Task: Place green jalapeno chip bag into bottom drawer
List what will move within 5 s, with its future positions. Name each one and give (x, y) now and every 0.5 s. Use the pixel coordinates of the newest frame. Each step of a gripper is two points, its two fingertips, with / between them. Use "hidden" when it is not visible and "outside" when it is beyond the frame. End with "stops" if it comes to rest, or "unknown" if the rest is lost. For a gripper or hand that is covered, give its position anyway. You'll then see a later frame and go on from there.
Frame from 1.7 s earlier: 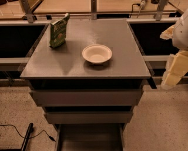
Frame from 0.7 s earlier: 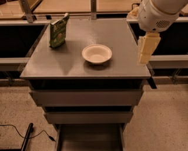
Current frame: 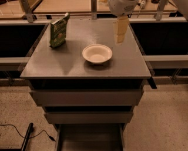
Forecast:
green jalapeno chip bag: (59, 32) (59, 32) (59, 32) (59, 32) (61, 33) (62, 34) (63, 36) (65, 38) (64, 40) (67, 58) (70, 77)
robot gripper: (118, 44)/(98, 2) (105, 42)/(84, 3) (92, 39)/(69, 4) (81, 37)/(59, 8) (75, 37)/(59, 18) (68, 36)/(60, 27) (64, 34)/(61, 29) (62, 32)/(60, 29) (61, 30)/(59, 27) (64, 49)/(62, 46) (67, 68)/(66, 65)

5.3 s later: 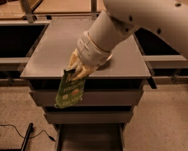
green jalapeno chip bag: (71, 89) (77, 94) (83, 99) (82, 112) (79, 128) (81, 122) (87, 126) (92, 134) (93, 139) (95, 139) (98, 133)
robot gripper: (70, 80)/(68, 77) (76, 86)/(74, 83) (82, 92)/(80, 89) (83, 107)/(83, 104) (82, 122)/(82, 117) (85, 120)/(85, 116) (90, 123)/(90, 120) (95, 131)/(96, 128) (96, 135)/(97, 133) (97, 136)/(98, 133) (100, 131)/(102, 128)

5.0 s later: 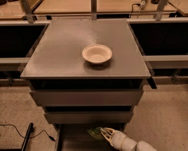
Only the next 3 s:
green jalapeno chip bag: (98, 133) (97, 133) (97, 134) (96, 138) (95, 148) stops
robot gripper: (100, 131)/(102, 128) (99, 131)/(100, 128) (99, 131)/(100, 128) (98, 134)/(101, 127) (98, 137)/(103, 127) (99, 140)/(105, 127) (98, 150)/(110, 120)

